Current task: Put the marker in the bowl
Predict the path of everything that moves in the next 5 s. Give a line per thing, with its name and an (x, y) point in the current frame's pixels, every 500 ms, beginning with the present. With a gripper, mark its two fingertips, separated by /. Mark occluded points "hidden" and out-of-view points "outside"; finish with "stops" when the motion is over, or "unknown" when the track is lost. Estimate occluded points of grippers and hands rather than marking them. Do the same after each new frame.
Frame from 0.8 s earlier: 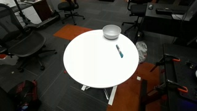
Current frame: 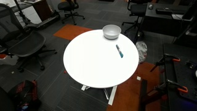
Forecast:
teal marker: (120, 51) (120, 51) (120, 51) (120, 51) (120, 51) (120, 51) (120, 51) (120, 51) (119, 52) (117, 47) (118, 32)
gripper: (185, 19)/(183, 38) (161, 18)/(154, 29) (144, 27)/(133, 33) (134, 34)/(123, 38) (128, 41)/(117, 43) (125, 44)/(114, 46) (123, 46)/(113, 48) (122, 48)/(114, 49) (118, 49)/(116, 49) (116, 46)/(114, 46) (118, 26)/(115, 26)

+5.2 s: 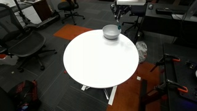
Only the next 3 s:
teal marker: (119, 24) (116, 21) (114, 25) (112, 29) (110, 32) stops
gripper: (118, 19)/(116, 19) (117, 16)/(114, 15) (113, 19)/(111, 18) (113, 22)/(111, 21) (115, 22)/(109, 22) (116, 20)/(106, 20) (116, 21)/(106, 20)

